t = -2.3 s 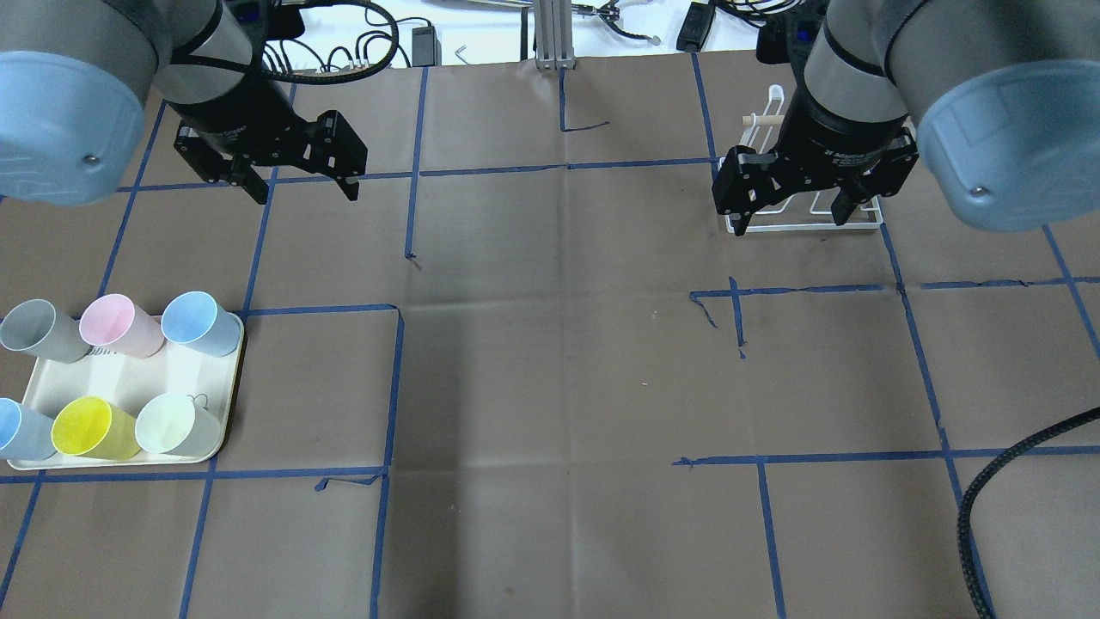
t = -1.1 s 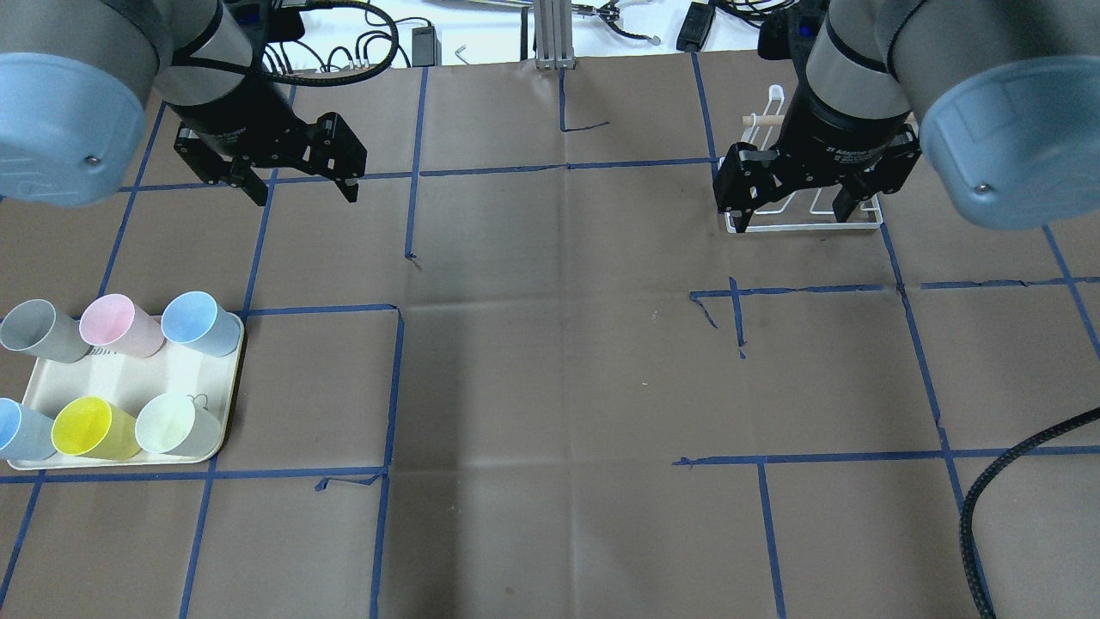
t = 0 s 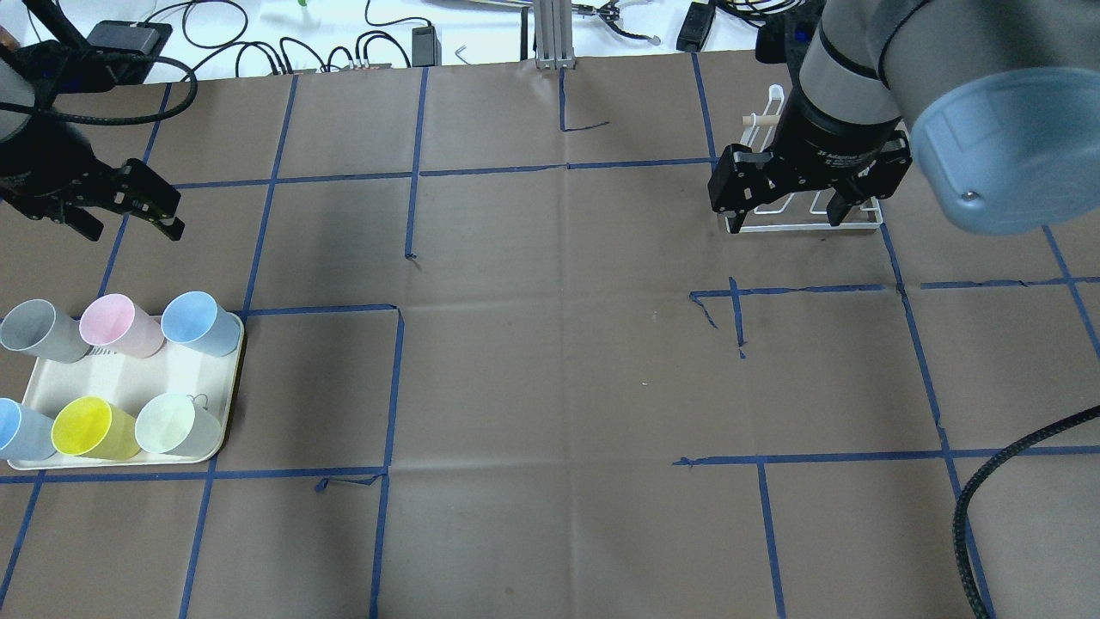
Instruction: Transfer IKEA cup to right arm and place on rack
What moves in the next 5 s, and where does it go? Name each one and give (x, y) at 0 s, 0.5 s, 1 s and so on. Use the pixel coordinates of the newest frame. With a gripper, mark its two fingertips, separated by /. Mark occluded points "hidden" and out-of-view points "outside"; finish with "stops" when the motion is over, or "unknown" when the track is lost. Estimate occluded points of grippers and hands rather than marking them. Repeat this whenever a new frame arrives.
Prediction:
light blue cup: (201, 323) (201, 323) (201, 323) (201, 323) (201, 325) (199, 328) (178, 314) (138, 279) (117, 215) (222, 121) (318, 57)
robot's left gripper: (103, 235)/(178, 234) (108, 262)/(179, 261) (157, 293)/(221, 292) (184, 313)/(244, 312) (190, 322)/(247, 321) (219, 328)/(227, 328) (205, 317)/(207, 317) (153, 265)/(155, 265) (125, 211)/(128, 211) (237, 99)/(239, 99) (329, 49)/(331, 49)
robot's right gripper: (735, 226)/(825, 220) (726, 191)/(814, 189) (683, 149)/(767, 168) (631, 67)/(695, 125) (623, 64)/(653, 142) (610, 86)/(623, 168) (589, 95)/(603, 177) stops

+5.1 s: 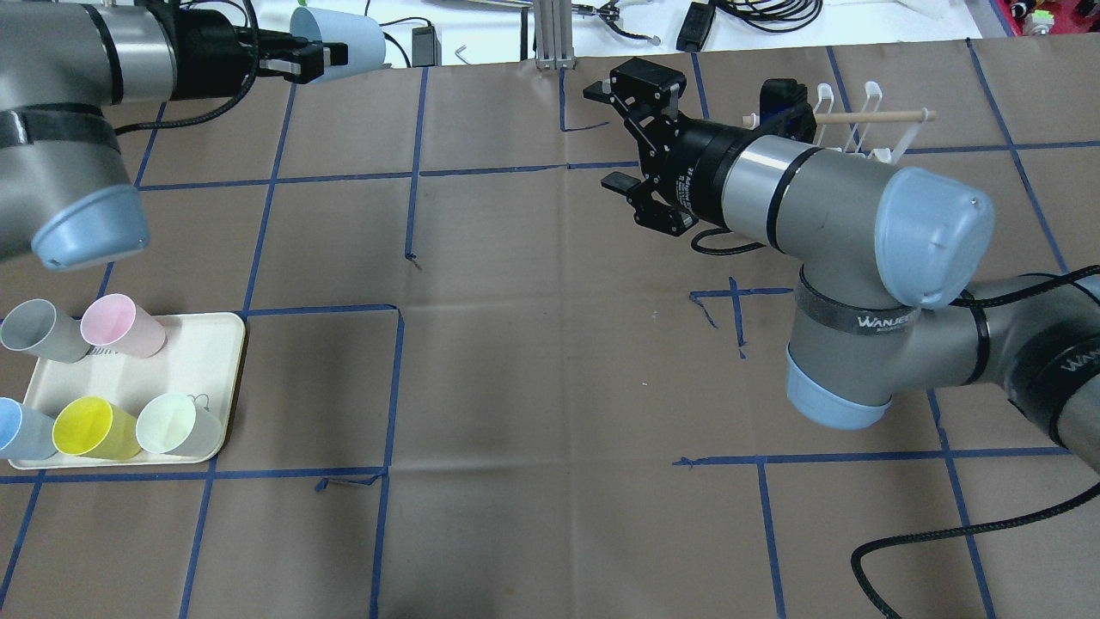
light blue cup: (339, 43) (422, 67) (505, 90) (522, 98) (528, 102) stops
robot's left gripper: (346, 53)/(348, 54) (427, 89)/(428, 90) (507, 115)/(508, 117) (526, 126)/(527, 127) (526, 127)/(527, 128) (526, 128)/(527, 130) (527, 129)/(527, 131) (526, 129)/(527, 130) (526, 129)/(527, 130) (526, 128)/(527, 129) (521, 117)/(530, 130)
robot's right gripper: (593, 92)/(607, 174) (614, 81)/(626, 162) (619, 82)/(630, 162) (619, 88)/(630, 168) (609, 95)/(622, 173) (580, 79)/(592, 158) (551, 71)/(563, 149) (536, 70)/(548, 147) (533, 72)/(545, 146) (531, 80)/(540, 136) (530, 78)/(540, 134)

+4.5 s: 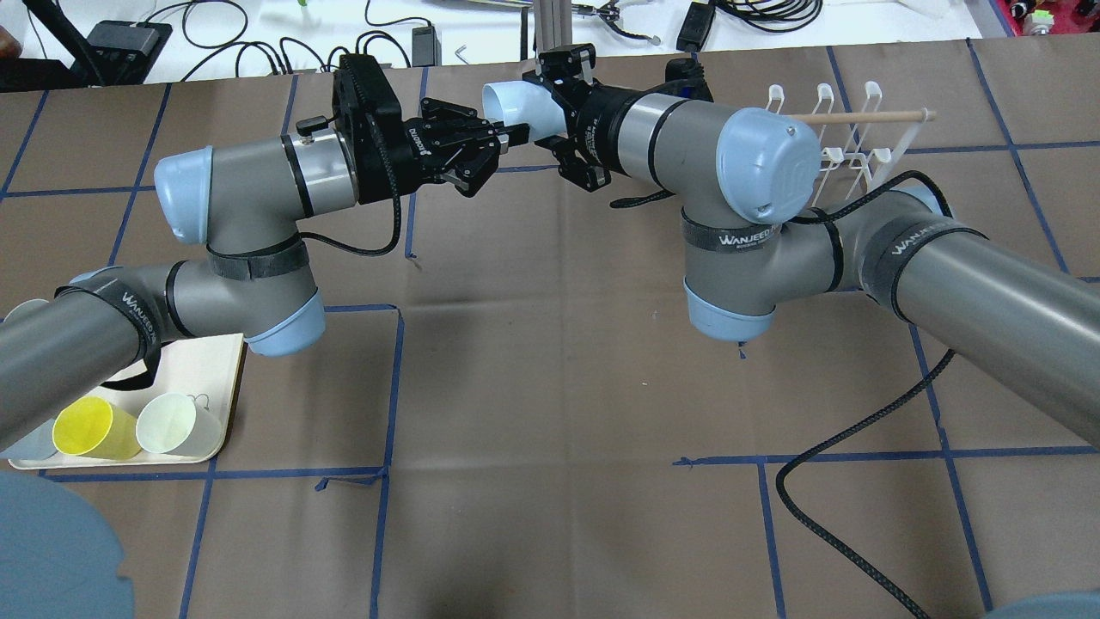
light blue cup: (529, 110) (529, 107) (543, 92) (557, 77) (666, 45) (762, 19) (786, 23) (783, 41) (778, 74) (771, 109) (768, 111)
robot's left gripper: (526, 128)/(527, 129) (520, 117)/(530, 130) (487, 102)/(521, 146) (420, 97)/(453, 137) (370, 69)/(411, 92) (337, 79)/(394, 76) (315, 146)/(384, 140) (248, 207)/(333, 204) (216, 242)/(301, 239) (116, 314)/(198, 308) (73, 367)/(150, 360)
robot's right gripper: (531, 80)/(540, 136) (530, 78)/(540, 134) (531, 76)/(540, 132) (563, 40)/(578, 94) outside/(719, 30) outside outside (771, 18)/(816, 19) (759, 55)/(803, 56) (747, 62)/(807, 64) (746, 46)/(807, 47)

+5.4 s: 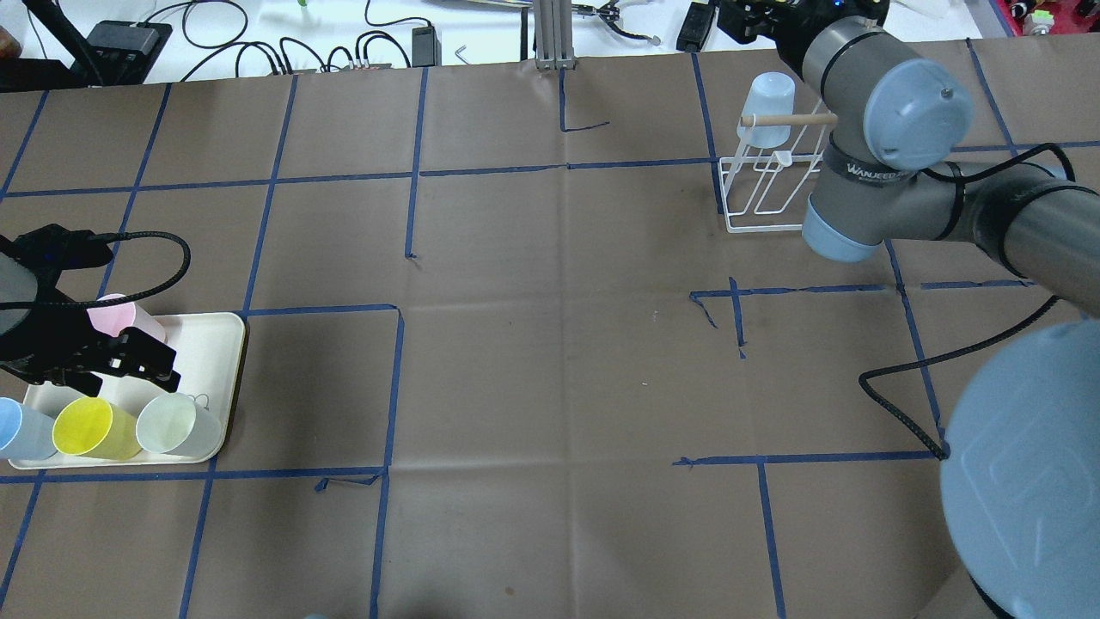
whitish cup: (179, 425) (179, 425) (177, 423) (170, 417) (164, 411) (150, 389) (108, 303) (121, 196) (222, 65) (337, 7) (422, 33)
robot's left gripper: (102, 389)/(175, 384) (138, 420)/(208, 417) (158, 425)/(224, 422) (170, 429)/(224, 428) (177, 435)/(188, 436) (180, 392)/(182, 392) (122, 305)/(124, 305) (131, 197)/(132, 197) (226, 53)/(227, 53) (341, 8)/(342, 8) (423, 59)/(424, 60)
robot's right gripper: outside outside outside outside/(654, 26) outside/(681, 59) outside/(688, 70) stops

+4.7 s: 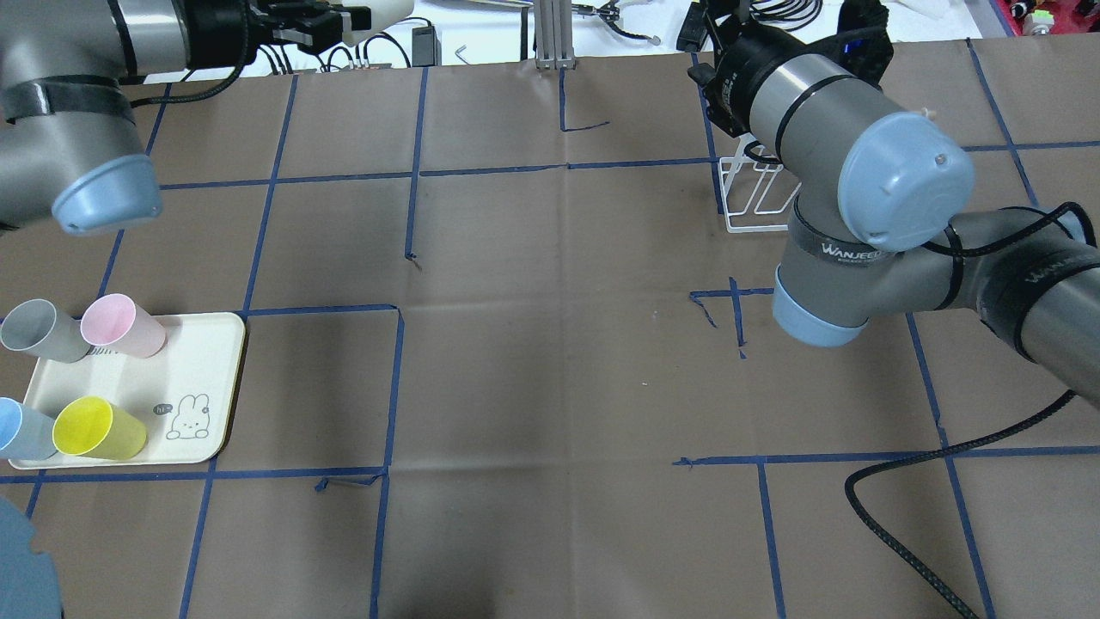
whitish cup: (366, 7) (447, 44) (513, 71) (546, 84) (548, 84) (548, 84) (547, 84) (547, 84) (547, 80) (545, 77) (558, 66)
robot's left gripper: (370, 18)/(371, 19) (448, 75)/(449, 76) (519, 106)/(520, 107) (544, 117)/(545, 118) (545, 117)/(546, 119) (545, 117)/(546, 119) (545, 116)/(546, 118) (545, 115)/(546, 117) (543, 107)/(546, 113) (524, 85)/(551, 130) (469, 69)/(503, 121)
robot's right gripper: outside/(695, 65) outside/(694, 72) (671, 16)/(677, 95) (611, 45)/(618, 121) (587, 51)/(593, 127) (572, 41)/(580, 116) (563, 45)/(572, 117) (556, 50)/(565, 116) (555, 47)/(563, 105) (555, 43)/(562, 98) (561, 37)/(568, 92)

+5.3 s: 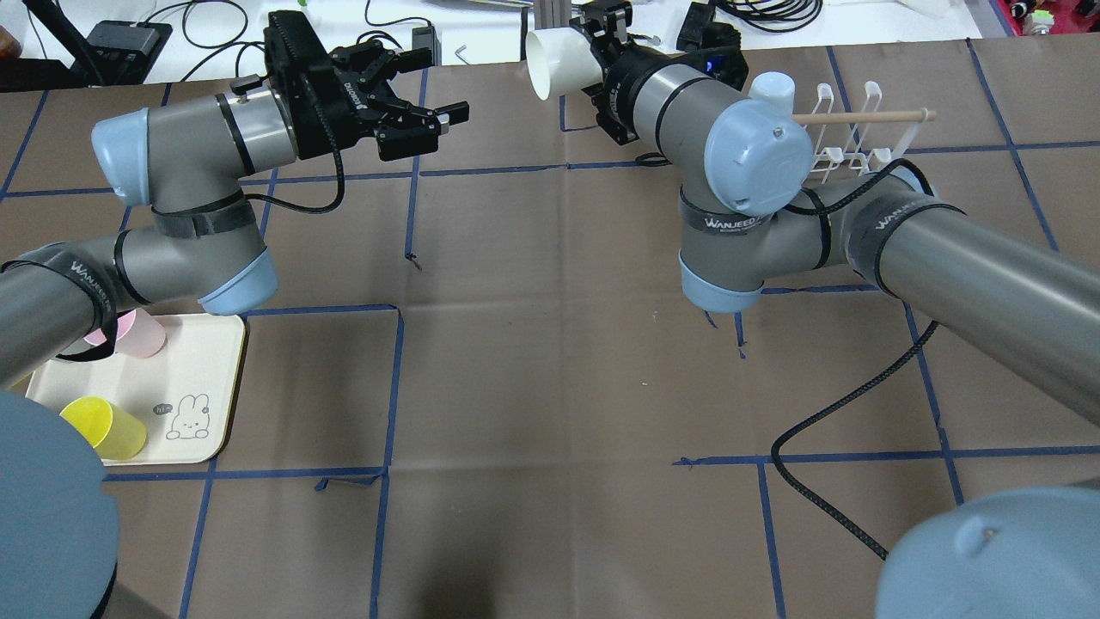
whitish cup: (566, 60) (660, 36) (774, 19) (871, 14) (883, 22) (890, 36) (886, 57) (870, 89) (864, 106) stops
robot's left gripper: (431, 57)/(466, 106) (385, 36)/(429, 70) (315, 67)/(372, 78) (289, 174)/(356, 176) (259, 195)/(337, 194) (247, 189)/(328, 187) (254, 193)/(336, 192) stops
robot's right gripper: (584, 23)/(590, 78) outside/(690, 39) outside outside outside (868, 16)/(917, 4) (862, 46)/(908, 36) (857, 54)/(907, 42) (853, 49)/(916, 34) (841, 54)/(902, 44) (832, 66)/(903, 57)

